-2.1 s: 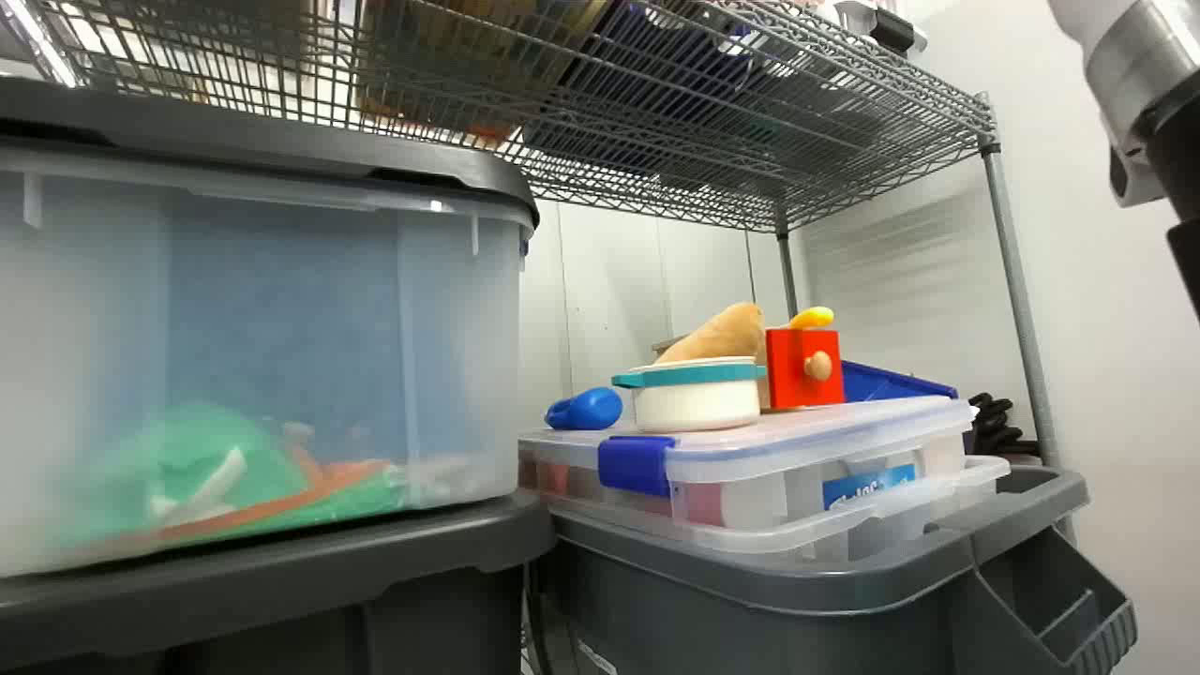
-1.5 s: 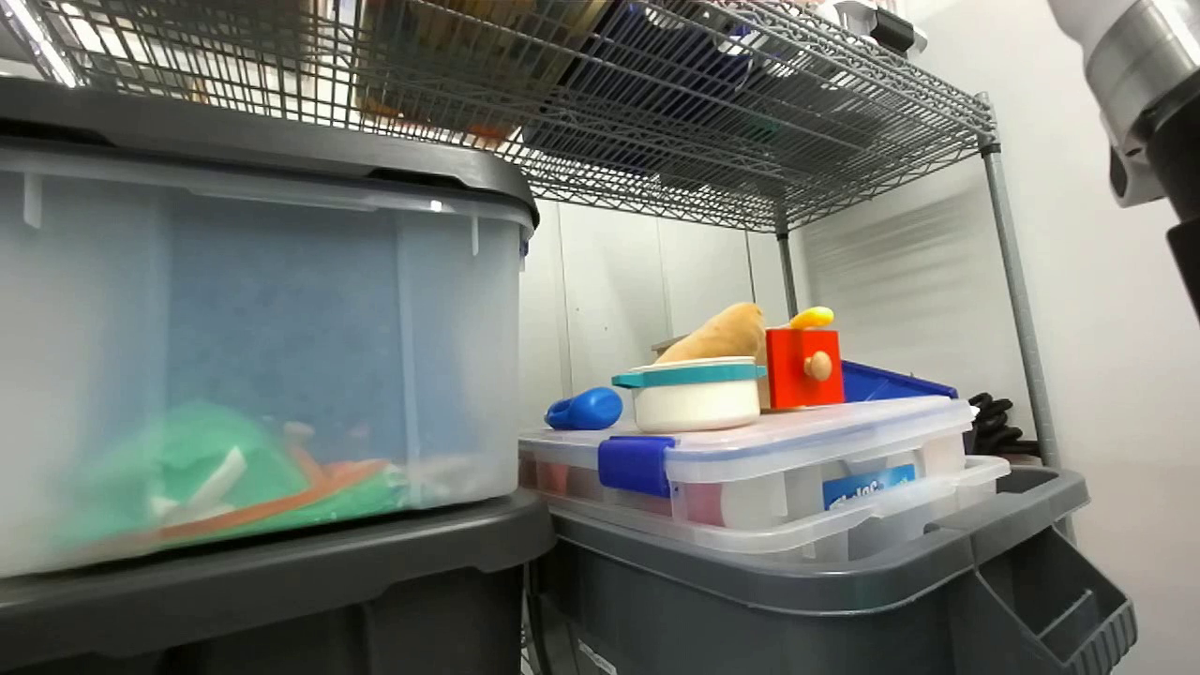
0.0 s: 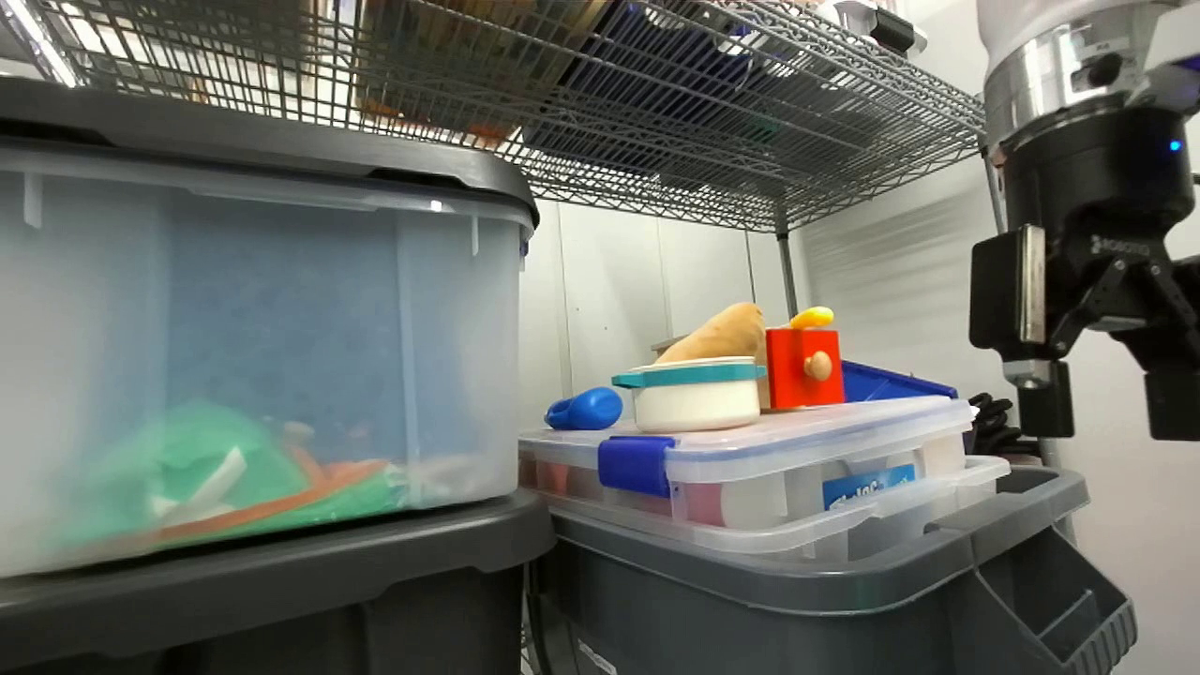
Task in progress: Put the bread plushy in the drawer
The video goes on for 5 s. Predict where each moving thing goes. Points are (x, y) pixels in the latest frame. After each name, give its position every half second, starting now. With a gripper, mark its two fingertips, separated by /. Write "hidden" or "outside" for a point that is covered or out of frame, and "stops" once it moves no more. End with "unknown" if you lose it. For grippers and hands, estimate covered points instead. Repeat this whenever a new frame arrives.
white pot with teal rim: (694, 396) (694, 396) (694, 396) (694, 396) (694, 396) (693, 396) (692, 396) (692, 396) (695, 395) (718, 394) (713, 394)
gripper: (1175, 441)/(1053, 439) (1052, 391)/(952, 385) (920, 342)/(838, 335) (816, 340)/(742, 334) (780, 320)/(708, 312) (775, 318)/(704, 310) (765, 325)/(713, 320) (745, 329)/(732, 328) (740, 327)/(735, 327) (767, 310)/(763, 310) (764, 308)/(759, 307)

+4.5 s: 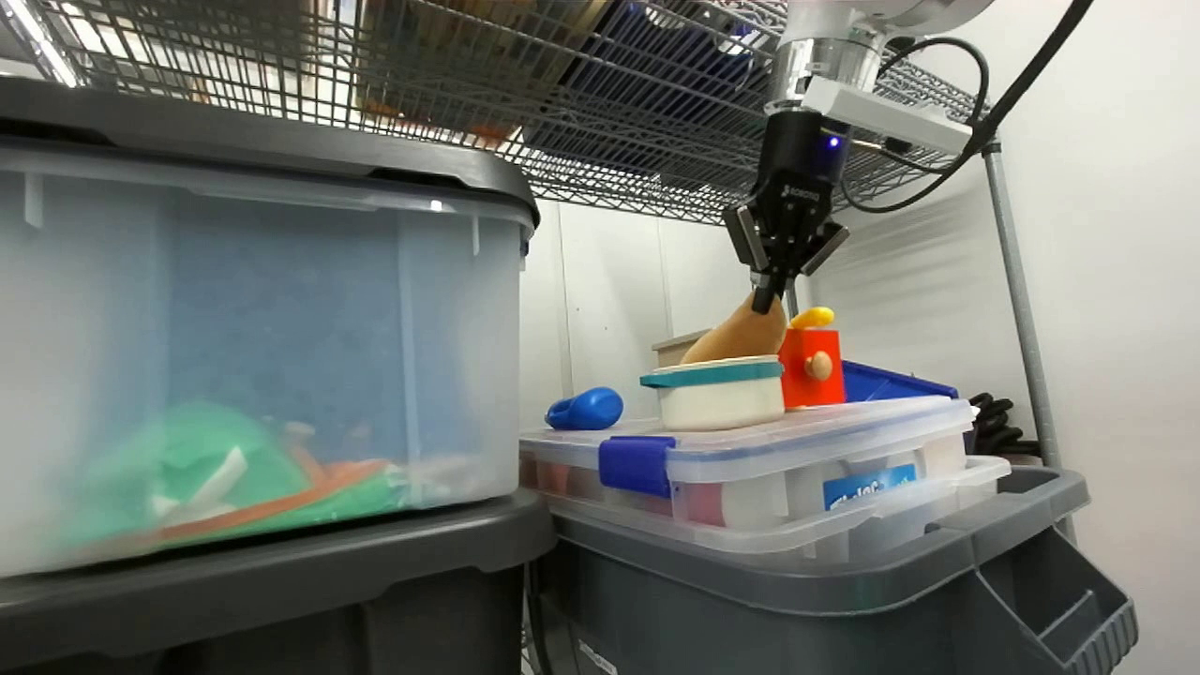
bread plushy: (735, 339) (728, 339) (721, 338) (729, 328) (747, 311) (765, 294) (783, 275) (801, 254) (810, 266) (815, 278) (819, 285)
gripper: (766, 313)/(761, 312) (765, 305)/(760, 305) (753, 320)/(749, 319) (756, 279)/(752, 279) (779, 258)/(775, 257) (802, 257)/(798, 257) (807, 253)/(803, 253) (835, 220)/(831, 219) (842, 229)/(838, 228) (849, 264)/(845, 264) (846, 261)/(842, 261)

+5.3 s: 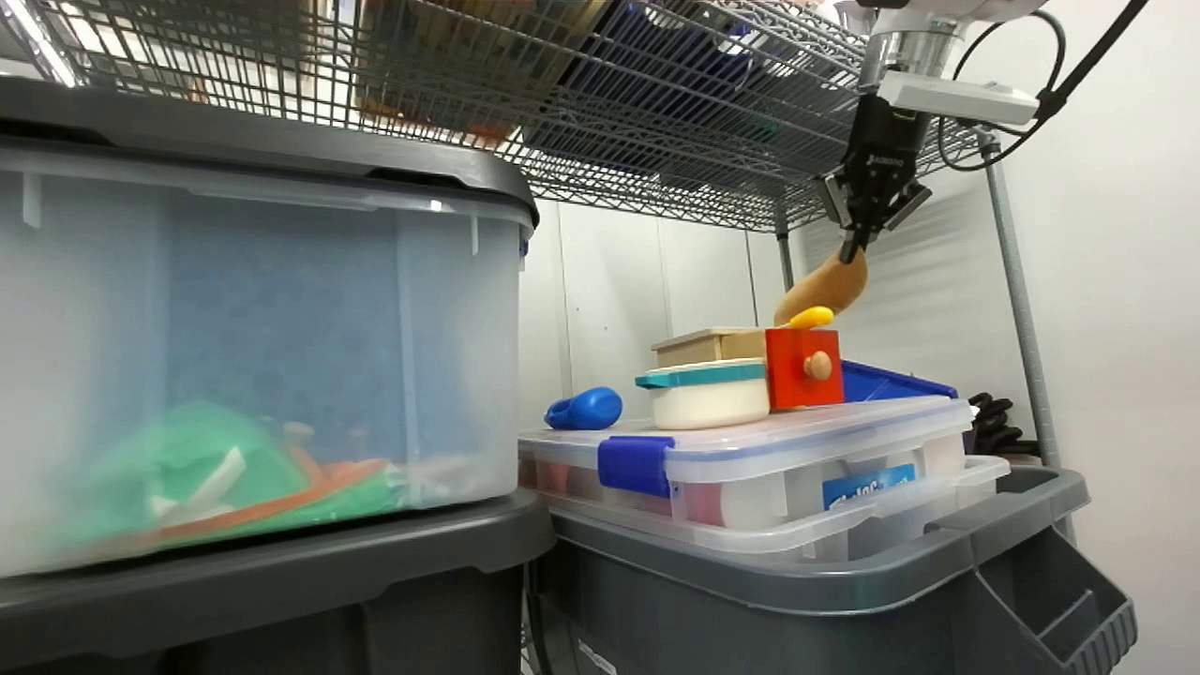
bread plushy: (821, 291) (827, 297) (823, 306) (815, 309) (809, 307) (804, 303) (796, 296) (788, 289) (797, 306) (799, 311) (787, 318)
toy knife with yellow handle: (801, 323) (801, 322) (804, 321) (803, 355) (810, 405) stops
gripper: (852, 263)/(848, 263) (858, 270)/(854, 269) (857, 286)/(853, 285) (850, 292)/(846, 292) (842, 284)/(839, 284) (829, 276)/(825, 276) (809, 254)/(806, 254) (808, 245)/(804, 245) (826, 279)/(822, 279) (834, 290)/(830, 290) (817, 291)/(813, 291)

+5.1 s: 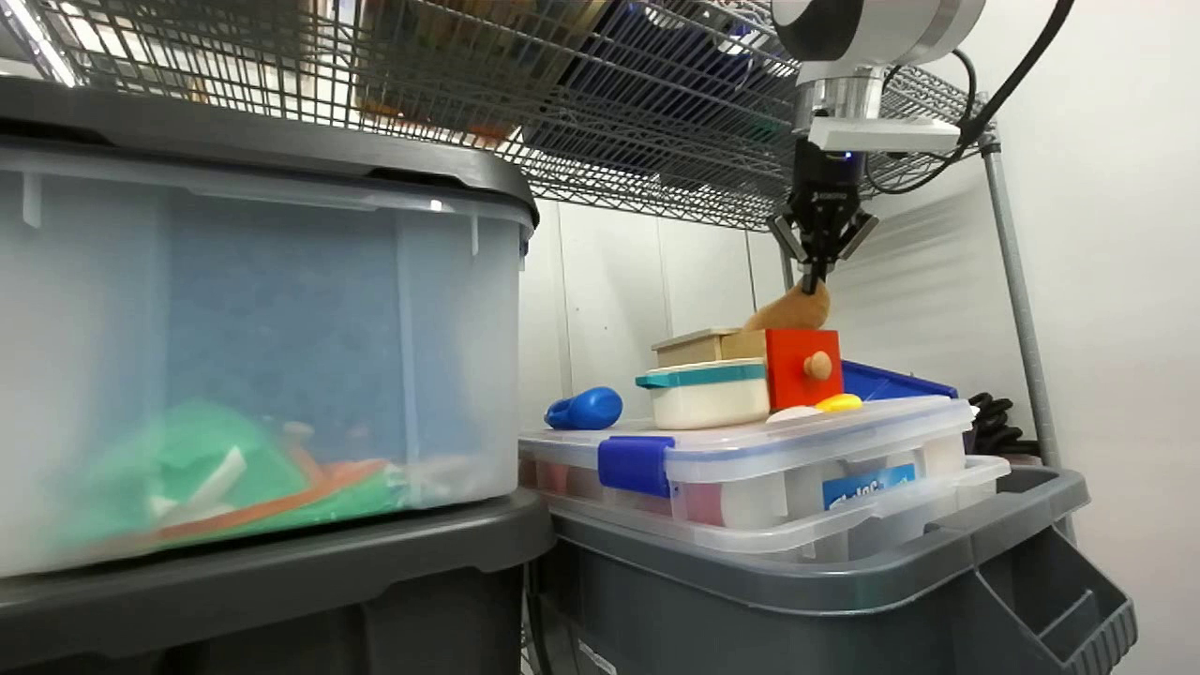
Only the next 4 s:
gripper: (815, 293)/(811, 293) (804, 302)/(800, 302) (809, 293)/(782, 295) (825, 280)/(764, 285) (835, 277)/(770, 282) (883, 244)/(809, 248) (978, 244)/(889, 248) (1171, 199)/(1059, 193) outside/(1135, 179)

